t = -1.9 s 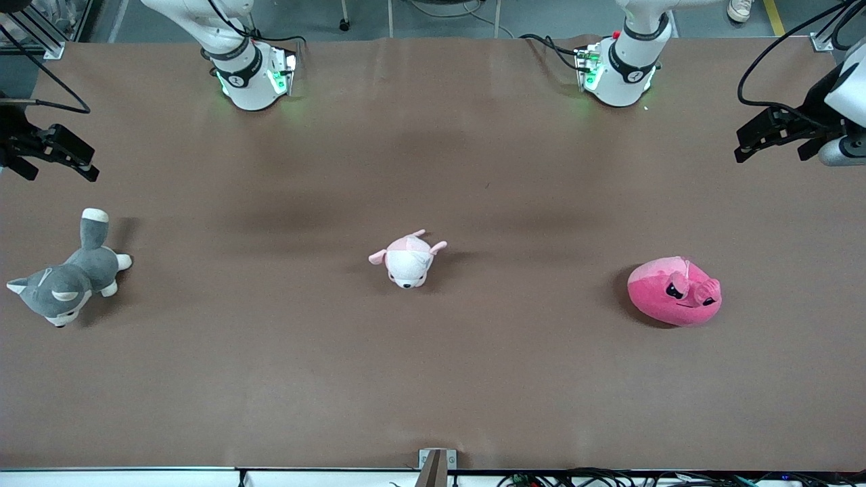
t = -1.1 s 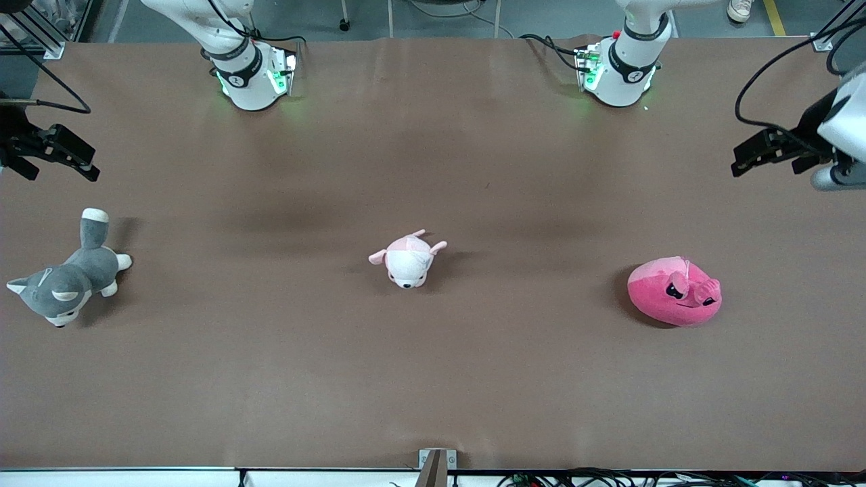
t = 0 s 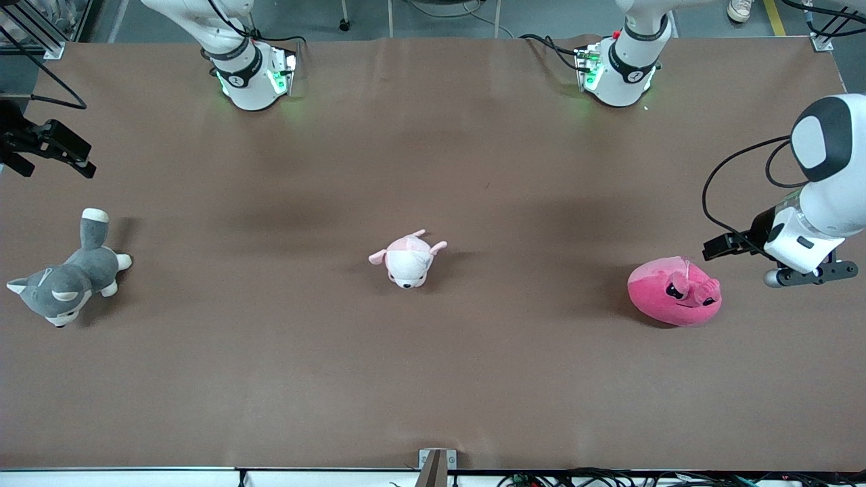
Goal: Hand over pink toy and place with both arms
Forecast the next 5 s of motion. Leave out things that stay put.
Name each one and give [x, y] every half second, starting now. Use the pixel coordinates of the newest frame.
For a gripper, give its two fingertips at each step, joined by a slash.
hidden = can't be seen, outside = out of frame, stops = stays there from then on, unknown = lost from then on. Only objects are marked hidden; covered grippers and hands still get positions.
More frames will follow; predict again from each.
round bright pink plush toy: [674, 291] [674, 291] [674, 291] [674, 291] [674, 291] [674, 293] [657, 286] [634, 272] [561, 242] [471, 197] [411, 195]
robot's left gripper: [708, 256]/[750, 250] [717, 275]/[751, 268] [710, 283]/[742, 277] [703, 288]/[731, 284] [705, 290]/[723, 287] [708, 291]/[711, 290] [695, 285]/[698, 285] [660, 259]/[664, 259] [575, 219]/[579, 220] [482, 167]/[486, 167] [413, 162]/[416, 161]
robot's right gripper: [33, 172]/[90, 173] [34, 174]/[91, 175] [34, 173]/[90, 175] [34, 175]/[91, 177] [32, 175]/[89, 177] [33, 175]/[90, 176] [37, 176]/[93, 177] [79, 168]/[124, 164] [181, 172]/[210, 158] [248, 167]/[266, 152] [298, 155]/[318, 143]

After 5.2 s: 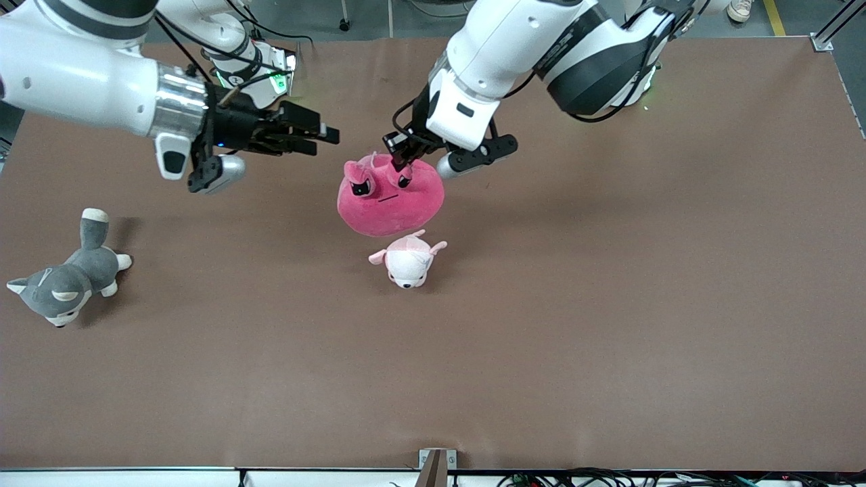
round bright pink plush toy: [390, 196] [388, 195] [387, 195] [389, 195] [390, 195] [382, 198] [374, 201] [338, 219] [255, 253] [227, 262] [232, 259]
robot's left gripper: [397, 166]/[400, 165] [388, 167]/[391, 166] [388, 168]/[392, 167] [388, 168]/[391, 166] [387, 168]/[391, 166] [385, 166]/[388, 165] [376, 175]/[408, 165] [469, 243]/[510, 223] [596, 281]/[642, 266] [681, 273]/[733, 263] [720, 237]/[780, 229]
robot's right gripper: [317, 149]/[338, 138] [329, 165]/[354, 156] [335, 172]/[360, 162] [336, 180]/[361, 172] [342, 180]/[358, 175] [350, 178]/[352, 177] [350, 180]/[353, 179] [312, 199]/[314, 198] [226, 235]/[229, 235] [198, 251]/[200, 251] [199, 253]/[200, 253]

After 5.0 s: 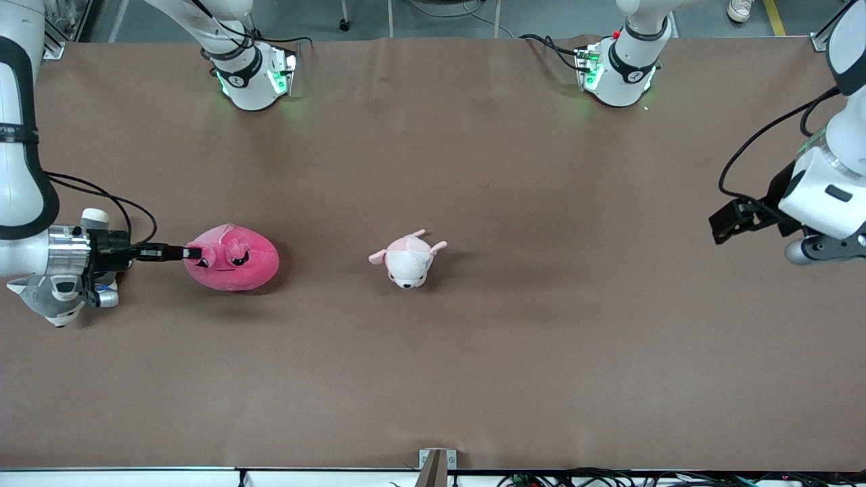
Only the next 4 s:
robot's left gripper: [718, 239]/[778, 232] [738, 190]/[799, 184] [728, 167]/[786, 164] [705, 162]/[762, 161] [713, 158]/[771, 157] [720, 145]/[780, 144] stops
robot's right gripper: [199, 252]/[200, 252] [208, 256]/[209, 257] [210, 256]/[211, 256] [206, 257]/[209, 258] [151, 263]/[165, 265] [59, 246]/[99, 241] [21, 221]/[79, 218] [16, 214]/[74, 213] [11, 215]/[71, 216]

